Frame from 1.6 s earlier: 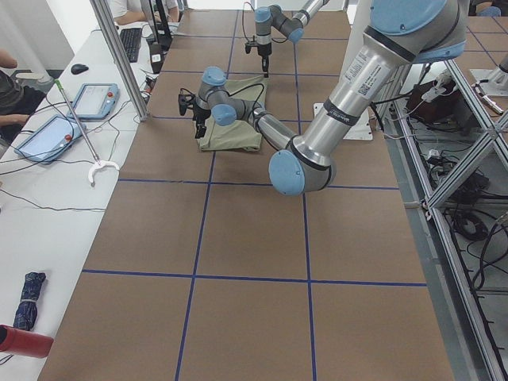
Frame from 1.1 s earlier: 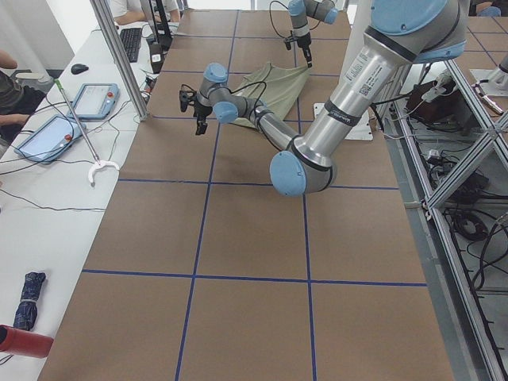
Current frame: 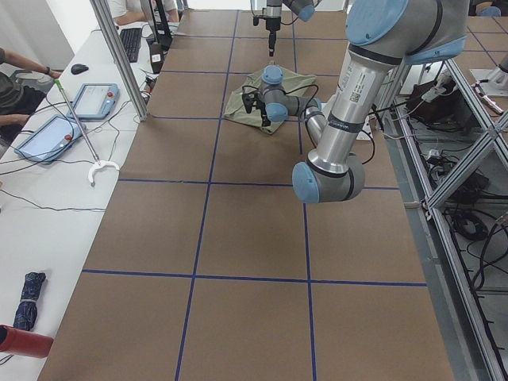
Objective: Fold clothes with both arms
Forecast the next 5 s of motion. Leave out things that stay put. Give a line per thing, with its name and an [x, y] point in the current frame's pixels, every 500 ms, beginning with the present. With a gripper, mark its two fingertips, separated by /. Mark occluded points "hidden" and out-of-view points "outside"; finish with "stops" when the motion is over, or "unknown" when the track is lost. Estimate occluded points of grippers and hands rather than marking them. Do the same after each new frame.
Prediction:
olive green shirt: [266, 98] [266, 98] [266, 98] [264, 100] [262, 103] [259, 105] [251, 108] [241, 112] [234, 114] stops
robot's left gripper: [258, 126]/[254, 110] [282, 129]/[276, 114] [276, 133]/[269, 119] [274, 133]/[269, 123] [268, 128]/[267, 127] [244, 134]/[244, 133] [216, 136]/[215, 135] [194, 129]/[194, 129] [186, 123]/[186, 122] [180, 125]/[181, 114] [186, 129]/[188, 114]
robot's right gripper: [274, 59]/[275, 54] [265, 54]/[267, 50] [265, 54]/[266, 50] [265, 54]/[266, 50] [265, 53]/[266, 50] [265, 53]/[266, 50] [264, 54]/[266, 50] [264, 54]/[266, 50] [264, 54]/[266, 50] [262, 56]/[263, 52] [256, 64]/[258, 59]

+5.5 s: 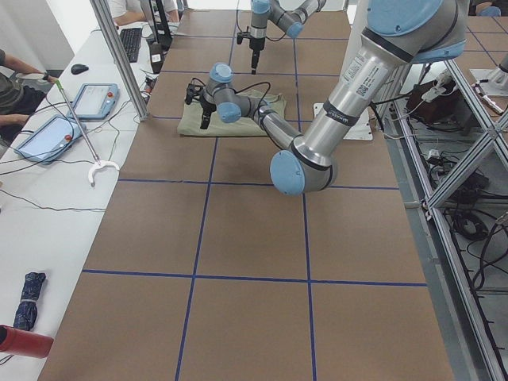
robot's left gripper: [205, 128]/[207, 111] [213, 128]/[216, 111] stops
robot's right gripper: [254, 77]/[255, 70] [261, 92]/[260, 82] [274, 101]/[271, 89] [277, 102]/[273, 91] [278, 102]/[275, 90] [277, 99]/[273, 87] [275, 90]/[271, 78] [267, 90]/[263, 78] [262, 98]/[258, 86] [264, 100]/[260, 88] [265, 101]/[261, 89]

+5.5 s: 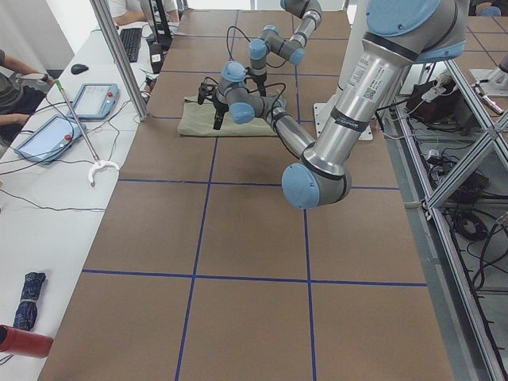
robot's right gripper: [263, 100]/[260, 88] [261, 99]/[258, 87] [261, 99]/[258, 87] [259, 89]/[256, 77] [257, 83]/[254, 71] [240, 87]/[237, 76] [227, 97]/[224, 86] [226, 100]/[224, 89] [226, 99]/[224, 87] [224, 94]/[221, 83] [220, 87]/[218, 76]

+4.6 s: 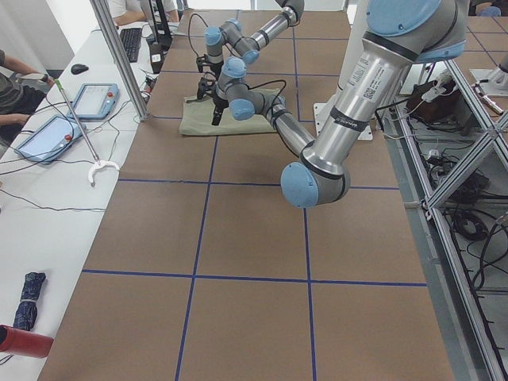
robot's left gripper: [214, 125]/[218, 108] [213, 124]/[218, 107] [213, 124]/[217, 107] [213, 124]/[217, 107] [213, 124]/[217, 107] [213, 123]/[217, 107] [212, 124]/[217, 107] [230, 122]/[231, 104] [268, 121]/[263, 104] [285, 127]/[279, 112] [287, 131]/[281, 117]
robot's right gripper: [222, 91]/[219, 80] [218, 86]/[216, 75] [211, 92]/[209, 80] [209, 98]/[207, 87] [204, 100]/[202, 88] [200, 95]/[197, 82] [196, 88]/[194, 77] [205, 84]/[203, 74] [231, 77]/[229, 68] [248, 69]/[247, 60] [251, 71]/[249, 61]

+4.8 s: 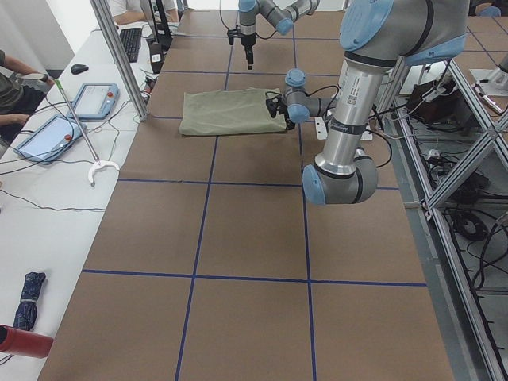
robot's left gripper: [287, 129]/[281, 115] [286, 132]/[280, 119] [285, 132]/[280, 120] [283, 130]/[279, 120] [282, 127]/[280, 123] [281, 124]/[281, 123] [283, 122]/[283, 122] [283, 120]/[283, 120] stops
robot's right gripper: [251, 70]/[249, 61] [251, 71]/[249, 62] [251, 71]/[249, 62] [251, 71]/[249, 62] [251, 71]/[249, 62] [255, 75]/[254, 65] [268, 87]/[271, 78] [278, 97]/[283, 87] [278, 100]/[285, 90] stops

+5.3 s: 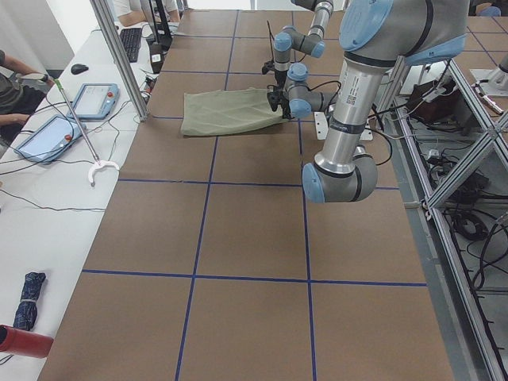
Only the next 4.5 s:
olive green shirt: [233, 112] [233, 112] [234, 112] [234, 112] [239, 113] [244, 114] [251, 115] [244, 116] [240, 117] [237, 118]
robot's left gripper: [284, 118]/[284, 118] [284, 118]/[284, 118] [284, 118]/[284, 118] [284, 118]/[284, 118] [288, 116]/[288, 116] [303, 111]/[303, 111] [299, 109]/[299, 108] [264, 106]/[264, 105] [239, 111]/[239, 111] [231, 113]/[231, 112]
robot's right gripper: [278, 102]/[286, 93] [280, 102]/[285, 95] [282, 102]/[284, 98] [282, 99]/[283, 99] [284, 96]/[284, 96] [298, 88]/[298, 88] [292, 84]/[292, 84] [266, 85]/[266, 85] [239, 90]/[240, 90] [226, 93]/[226, 93]

